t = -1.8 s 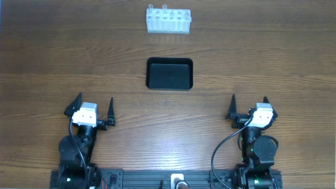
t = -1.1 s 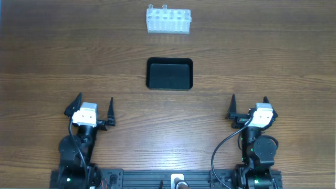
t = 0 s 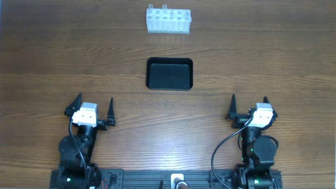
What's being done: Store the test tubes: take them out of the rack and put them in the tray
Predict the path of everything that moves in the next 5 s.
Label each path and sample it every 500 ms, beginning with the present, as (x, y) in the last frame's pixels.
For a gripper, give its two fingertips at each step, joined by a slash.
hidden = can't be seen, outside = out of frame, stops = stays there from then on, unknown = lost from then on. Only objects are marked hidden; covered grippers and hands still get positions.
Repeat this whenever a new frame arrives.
robot's left gripper: (82, 94)/(111, 97) (79, 92)/(108, 94) (76, 61)/(106, 62) (109, 14)/(137, 17) (129, 10)/(154, 12) (132, 6)/(156, 6) (133, 3)/(157, 2) (140, 3)/(156, 3) (146, 4)/(156, 4) (149, 4)/(155, 4) (151, 4)/(153, 4)

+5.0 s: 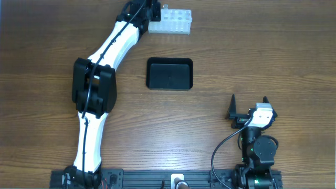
robot's left gripper: (151, 4)/(153, 4) outside (153, 16)/(156, 17) (154, 57)/(157, 57) (155, 62)/(157, 61) (153, 62)/(157, 62) (150, 18)/(170, 15) outside outside/(169, 1) (150, 2)/(172, 6) (155, 3)/(171, 7)

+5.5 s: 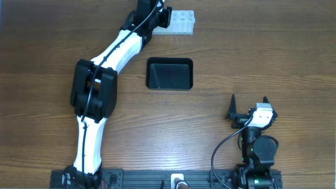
clear test tube: hidden hidden hidden hidden hidden hidden hidden (155, 65) (157, 69) (159, 71) (160, 74)
robot's left gripper: (160, 4)/(171, 7) (165, 5)/(173, 7) (167, 5)/(173, 7) (169, 5)/(172, 6) (169, 5)/(172, 6) outside outside (154, 51)/(157, 51) (157, 54)/(159, 54) (157, 57)/(160, 57) (159, 60)/(162, 60)

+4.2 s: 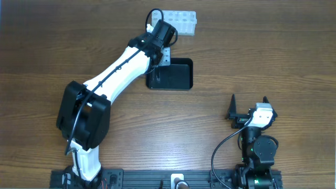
clear test tube: (158, 70) (159, 72) (160, 74) (161, 77) stops
robot's left gripper: (157, 56)/(160, 56) (158, 58)/(160, 58) (160, 61)/(163, 61) (160, 65)/(164, 65) (152, 46)/(165, 45) outside (87, 51)/(118, 57) (77, 80)/(108, 84) (81, 91)/(109, 94) (83, 94)/(111, 97) (83, 94)/(111, 97)

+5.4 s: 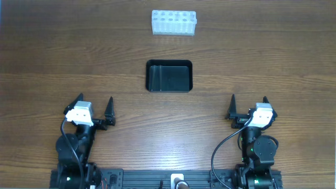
robot's right gripper: (234, 95)/(263, 97) (234, 95)/(263, 97) (235, 94)/(264, 96) (232, 61)/(263, 61) (177, 40)/(201, 33) (161, 24)/(184, 19) (160, 18)/(183, 15) (164, 16)/(185, 14) (168, 17)/(183, 15) (173, 16)/(181, 15) (176, 15)/(179, 15)

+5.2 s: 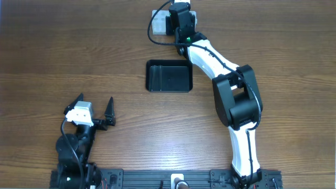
clear test tube: hidden hidden hidden (175, 64) (171, 69) (170, 73) (168, 77) stops
robot's right gripper: (177, 15)/(178, 15) (178, 3)/(179, 3) outside (175, 51)/(177, 50) (170, 60)/(171, 59) (168, 62)/(170, 62) (167, 66)/(172, 65) (161, 61)/(173, 60) (168, 11)/(195, 8) (177, 14)/(201, 11) (185, 14)/(203, 13)

